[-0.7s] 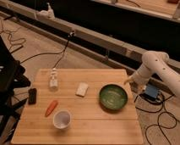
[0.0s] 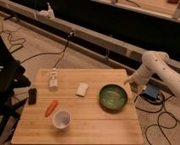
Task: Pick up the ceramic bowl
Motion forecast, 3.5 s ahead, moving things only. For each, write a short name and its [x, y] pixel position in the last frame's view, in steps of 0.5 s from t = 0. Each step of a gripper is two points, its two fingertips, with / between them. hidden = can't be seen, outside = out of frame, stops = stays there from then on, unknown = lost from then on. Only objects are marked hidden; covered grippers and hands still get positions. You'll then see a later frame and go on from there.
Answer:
robot's right gripper: [127, 86]/[141, 96] [127, 86]/[141, 96] [127, 86]/[141, 96] [128, 86]/[142, 95] [128, 91]/[143, 99] [122, 97]/[137, 104] [125, 102]/[132, 105] [129, 101]/[130, 102]

